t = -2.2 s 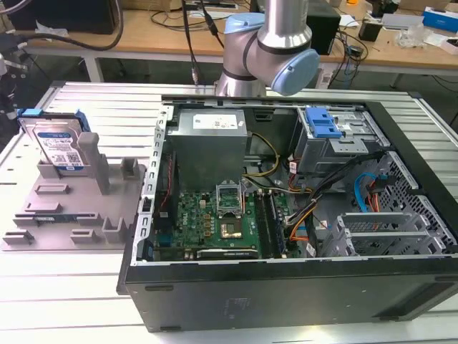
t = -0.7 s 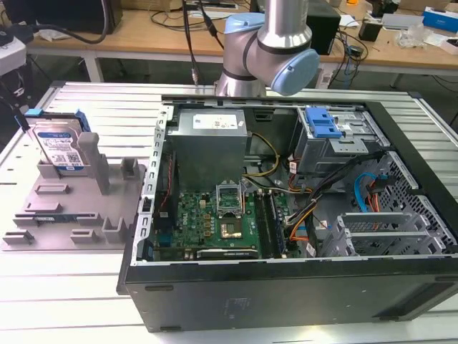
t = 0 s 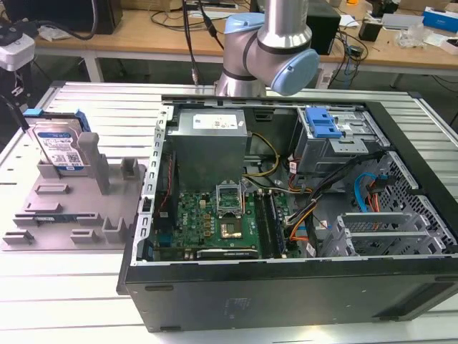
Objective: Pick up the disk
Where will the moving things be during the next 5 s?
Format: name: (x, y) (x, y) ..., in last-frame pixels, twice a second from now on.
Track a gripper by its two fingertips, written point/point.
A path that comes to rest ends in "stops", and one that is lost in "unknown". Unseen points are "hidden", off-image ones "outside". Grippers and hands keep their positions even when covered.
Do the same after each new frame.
black two-finger gripper: (0, 145)/(26, 130) (0, 147)/(26, 130) (0, 149)/(26, 129) (0, 149)/(26, 129) (1, 150)/(26, 128) (4, 150)/(26, 127) (7, 147)/(27, 124) (11, 142)/(29, 119) (17, 133)/(33, 113) (21, 125)/(37, 105) (23, 117)/(39, 99)

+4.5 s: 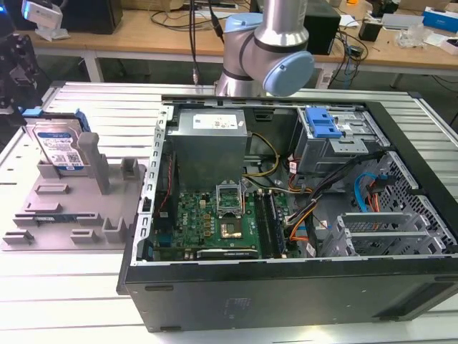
black two-finger gripper: (21, 125)/(37, 105) (23, 117)/(39, 99) (19, 113)/(34, 95) (20, 115)/(35, 97) (21, 116)/(36, 99) (23, 118)/(37, 100) (24, 120)/(38, 102) (25, 122)/(39, 104) (26, 124)/(40, 105) (28, 126)/(42, 107) (29, 128)/(43, 110)

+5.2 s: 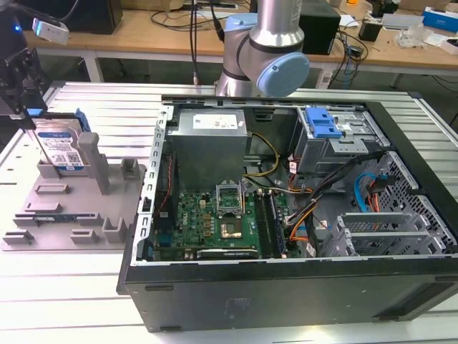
black two-finger gripper: (29, 129)/(43, 110) (32, 131)/(44, 113) (34, 131)/(45, 115) (35, 132)/(45, 116) (35, 132)/(45, 117) (36, 133)/(45, 119) (37, 134)/(44, 122) (37, 135)/(43, 124) stops

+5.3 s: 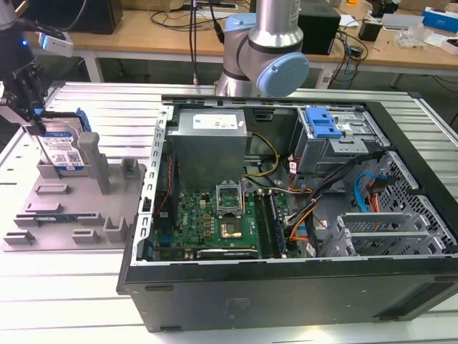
hard disk in blue caddy: (61, 143) (60, 143) (60, 142) (60, 140) (58, 138) (54, 127) (49, 115) (43, 101) (38, 87) (33, 73) (29, 62)
black two-finger gripper: (38, 135)/(42, 126) (38, 135)/(42, 126) (37, 134)/(41, 126) (36, 132)/(40, 123) (34, 129)/(39, 120) (28, 117)/(33, 108) (21, 102)/(26, 94) (13, 86)/(18, 77) outside outside outside

